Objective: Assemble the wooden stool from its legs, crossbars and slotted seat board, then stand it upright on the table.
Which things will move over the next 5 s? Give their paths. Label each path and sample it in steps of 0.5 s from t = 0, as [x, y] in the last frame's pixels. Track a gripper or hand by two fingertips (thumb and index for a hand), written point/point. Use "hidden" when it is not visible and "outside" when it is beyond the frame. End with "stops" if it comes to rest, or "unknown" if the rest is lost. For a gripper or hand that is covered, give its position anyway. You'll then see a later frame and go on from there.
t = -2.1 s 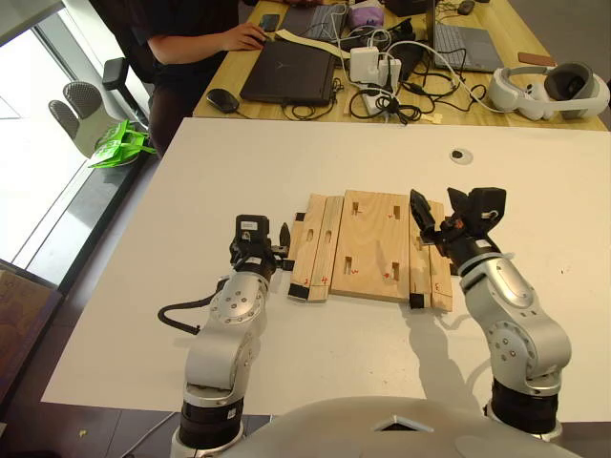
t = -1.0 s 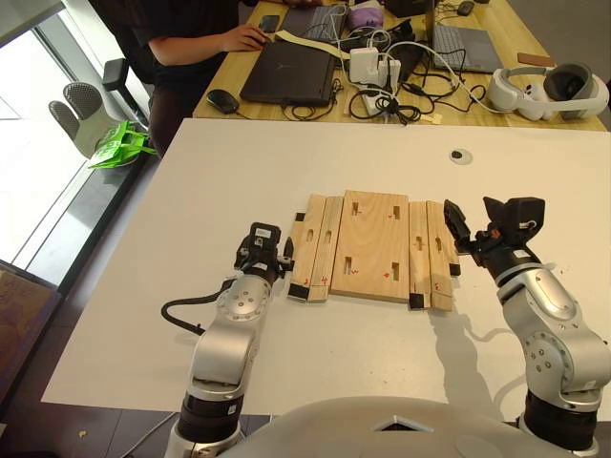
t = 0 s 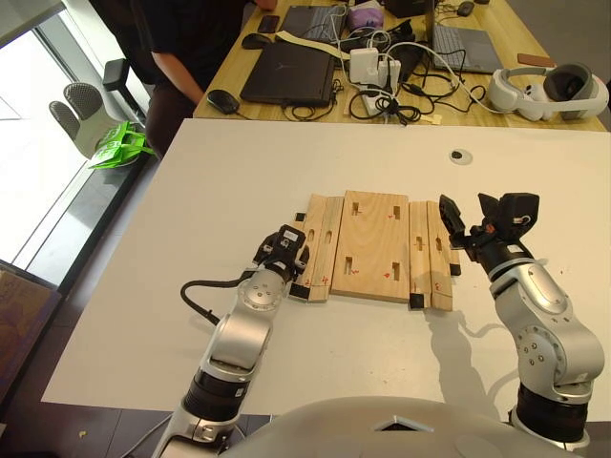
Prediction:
short wooden crossbar: [294, 241] [295, 240] [289, 238] [282, 235] [291, 212] [355, 132] [389, 143] [396, 143] [422, 157] [450, 219] [449, 220]
wooden leg marked 1: [419, 254] [419, 254] [424, 253] [429, 253] stops
slotted wooden seat board: [372, 244] [372, 244] [377, 244] [383, 244] stops
wooden leg marked 2: [307, 247] [308, 247] [313, 248] [318, 248] stops
wooden leg marked 4: [327, 248] [327, 248] [331, 249] [336, 249] stops
wooden leg marked 3: [439, 255] [439, 255] [444, 254] [449, 253] stops
short wooden crossbar: [452, 246] [452, 246] [457, 245] [462, 243] stops
left gripper: [268, 239]/[306, 247] [260, 232]/[295, 240] [262, 234]/[290, 240] [265, 237]/[284, 240] [279, 218]/[293, 223] [333, 140]/[352, 156] [367, 148]/[383, 167] [368, 148]/[385, 169] [345, 148]/[370, 171] [269, 135]/[302, 145] [254, 155]/[286, 158]
right gripper: [441, 196]/[479, 194] [438, 192]/[475, 190] [437, 184]/[473, 183] [435, 176]/[471, 176] [426, 166]/[458, 167] [396, 144]/[412, 145] [398, 112]/[414, 112] [411, 116]/[423, 114] [435, 140]/[446, 135] [452, 204]/[464, 198] [452, 205]/[464, 201]
hand on the left: outside [225, 40]/[229, 45] [237, 29]/[242, 34] [249, 18]/[254, 24] [257, 8]/[264, 14] [254, 3]/[261, 9] [250, 0]/[258, 5] [251, 1]/[260, 7] outside outside outside
hand on the right: [264, 6]/[274, 9] [239, 15]/[241, 25] [242, 14]/[247, 23] [246, 13]/[254, 22] [249, 11]/[259, 20] [247, 8]/[258, 14] [247, 8]/[257, 12] [246, 7]/[255, 13] [238, 6]/[245, 15] stops

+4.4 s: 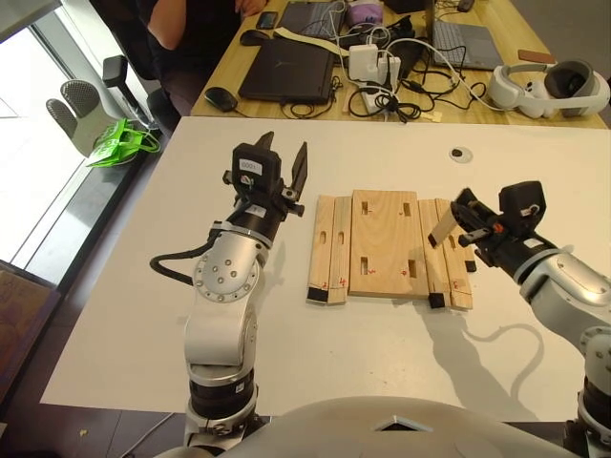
short wooden crossbar: [450, 219] [449, 220] [449, 221] [448, 221] [445, 218] [443, 216] [442, 215] [440, 214] [430, 177] [433, 186] [431, 198]
wooden leg marked 1: [433, 253] [433, 253] [433, 253] [434, 252] [434, 251] [435, 252] [436, 253] [436, 255] [421, 211] [423, 219] [419, 235]
slotted wooden seat board: [387, 243] [387, 243] [387, 243] [386, 244] [385, 244] [384, 244] [384, 243] [383, 241] [379, 241] [374, 242] [373, 241]
wooden leg marked 2: [322, 249] [322, 249] [322, 249] [322, 249] [321, 251] [320, 251] [319, 250] [318, 250] [315, 249] [308, 249] [307, 248]
wooden leg marked 4: [340, 250] [340, 250] [340, 250] [340, 250] [339, 251] [338, 251] [338, 251] [337, 250] [333, 249] [327, 250] [325, 249]
wooden leg marked 3: [453, 253] [453, 253] [453, 253] [456, 253] [462, 254] [465, 254] stops
short wooden crossbar: [466, 242] [466, 242] [466, 242] [466, 242] hidden hidden hidden hidden [482, 241] stops
left gripper: [272, 132]/[305, 142] [257, 151]/[289, 156] [243, 170]/[272, 169] [234, 181]/[262, 177] [234, 181]/[262, 175] [231, 177]/[259, 172] [227, 173]/[255, 166] [222, 168]/[251, 161] [230, 159]/[259, 154] [228, 156]/[257, 150] [224, 153]/[253, 146]
right gripper: [452, 203]/[464, 198] [452, 205]/[464, 200] [452, 207]/[464, 203] [451, 206]/[463, 203] [447, 202]/[459, 199] [443, 198]/[456, 196] [440, 195]/[454, 192] [437, 191]/[452, 189] [429, 156]/[442, 154] [433, 164]/[446, 162] [433, 174]/[446, 173]
hand on the left: outside outside outside [250, 17]/[260, 29] [254, 29]/[264, 38] stops
hand on the right: [237, 8]/[243, 16] [240, 7]/[247, 14] [243, 6]/[251, 11] [257, 7]/[267, 10] [289, 9]/[301, 10] outside outside outside outside [314, 11]/[328, 6] [277, 13]/[288, 15]

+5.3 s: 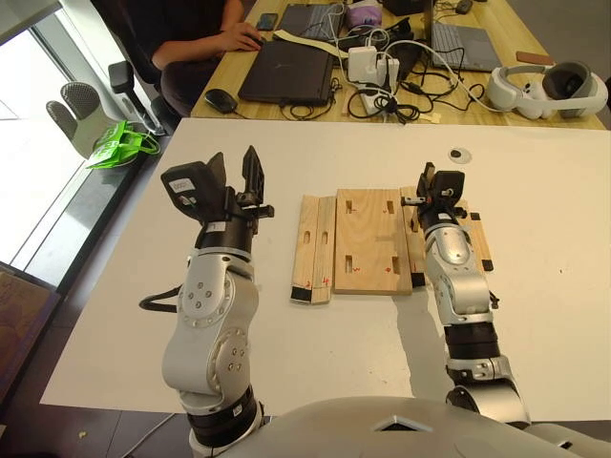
short wooden crossbar: [422, 198] [415, 184] [418, 184] [421, 183] [419, 188] [417, 193] [420, 198] [435, 223] [421, 223] [426, 223] [400, 229]
wooden leg marked 1: [414, 235] [409, 219] [409, 219] [410, 219] [411, 224] [412, 230] [413, 235] [420, 260] [418, 260] [419, 260] [409, 257]
right gripper: [422, 176]/[435, 174] [412, 168]/[426, 168] [425, 111]/[441, 109] [438, 54]/[457, 50] [433, 26]/[453, 21] [426, 19]/[446, 14] [420, 139]/[437, 135] [432, 76]/[455, 73] [449, 219]/[468, 216] [494, 87]/[518, 84] [455, 130]/[476, 128]
hand on the right: [226, 29]/[234, 36] [200, 67]/[210, 73] stops

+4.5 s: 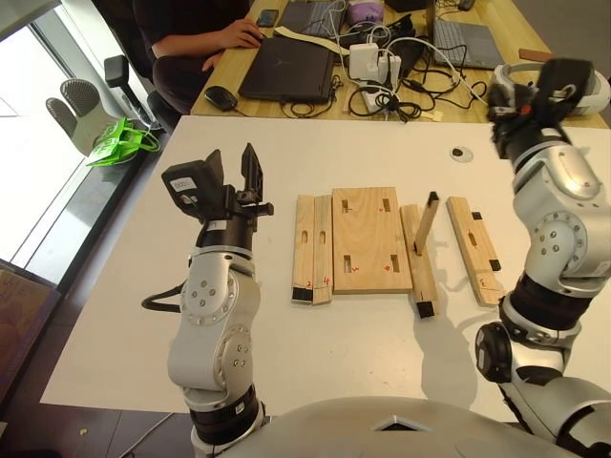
short wooden crossbar: [426, 223] [400, 229] [375, 235] [349, 241] [378, 181] [405, 124] [418, 86] [421, 75] [465, 57] [456, 52] [442, 52]
wooden leg marked 1: [419, 260] [409, 257] [399, 254] [389, 251] [409, 207] [426, 166] [427, 143] [428, 135] [464, 122] [458, 116] [448, 113]
slotted wooden seat board: [369, 239] [361, 239] [352, 239] [344, 239] [344, 239] [344, 239] [344, 239] [344, 239] [344, 239] [346, 235] [348, 232]
wooden leg marked 2: [305, 248] [296, 249] [287, 249] [278, 250] stops
wooden leg marked 4: [323, 249] [314, 249] [306, 250] [298, 250] stops
left gripper: [218, 149]/[248, 143] [221, 149]/[251, 143] [224, 148]/[254, 142] [227, 148]/[257, 142] [264, 200]/[292, 204] [307, 248]/[333, 261] [362, 264]/[388, 282] [353, 243]/[379, 258] [313, 269]/[339, 287] [332, 230]/[359, 246] [346, 199]/[374, 212]
right gripper: [494, 87]/[518, 84] [455, 130]/[476, 128] [417, 174]/[434, 172] [379, 218]/[391, 216] [410, 170]/[422, 167] [436, 125]/[449, 122] [443, 94]/[460, 97] [445, 85]/[463, 89] [489, 72]/[506, 75] [482, 62]/[499, 66] [471, 56]/[488, 61]

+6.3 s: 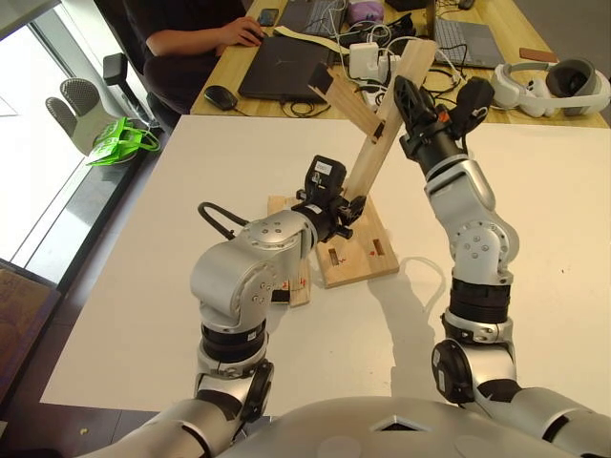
short wooden crossbar: [347, 103] [371, 143] [394, 182] [382, 177] [374, 181] [367, 184] [374, 156] [384, 122] [379, 110] [380, 114] [390, 125]
wooden leg marked 1: [387, 130] [411, 161] [434, 192] [421, 191] [413, 186] [405, 181] [409, 165] [416, 146] stops
left gripper: [338, 188]/[365, 198] [317, 197]/[345, 206] [297, 206]/[326, 214] [305, 204]/[333, 213] [310, 202]/[338, 211] [314, 199]/[342, 210] [324, 187]/[352, 197] [336, 173]/[364, 180] [352, 174]/[379, 185] [350, 182]/[378, 194] [339, 187]/[366, 199]
right gripper: [398, 77]/[415, 83] [420, 115]/[438, 120] [442, 153]/[460, 156] [429, 150]/[447, 155] [418, 147]/[437, 152] [407, 144]/[427, 148] [417, 125]/[436, 132] [433, 103]/[449, 111] [428, 96]/[443, 105] [428, 99]/[444, 107] [440, 105]/[457, 110]

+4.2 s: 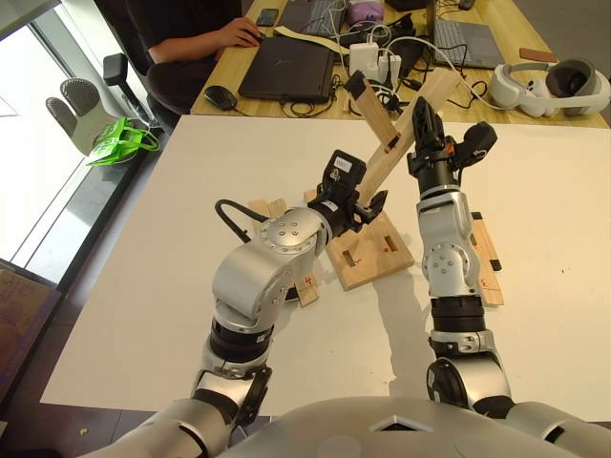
short wooden crossbar: [373, 111] [385, 116] [391, 137] [392, 134] [411, 139] [428, 165] [412, 184] [390, 196] [389, 210] stops
wooden leg marked 1: [404, 143] [409, 143] [412, 147] [410, 154] [433, 165] [457, 181] [445, 190] [427, 189] [430, 192] [436, 196] [437, 198]
left gripper: [359, 178]/[387, 192] [345, 184]/[372, 196] [340, 190]/[366, 201] [338, 195]/[364, 207] [324, 202]/[352, 212] [293, 191]/[324, 195] [265, 164]/[301, 163] [266, 160]/[302, 159] stops
right gripper: [420, 97]/[435, 107] [434, 100]/[450, 107] [441, 111]/[459, 115] [441, 118]/[459, 122] [460, 130]/[476, 133] [477, 148]/[494, 151] [459, 159]/[478, 162] [435, 161]/[458, 162] [431, 167]/[460, 163] [466, 101]/[497, 97] [474, 52]/[504, 45]
hand on the left: [251, 25]/[261, 35] [252, 25]/[261, 35] [252, 25]/[262, 35] [251, 25]/[261, 35] [250, 25]/[260, 34] [250, 26]/[259, 35] [251, 27]/[261, 37] [251, 27]/[261, 37] [251, 27]/[261, 37] [254, 22]/[262, 26] [260, 18]/[267, 11]

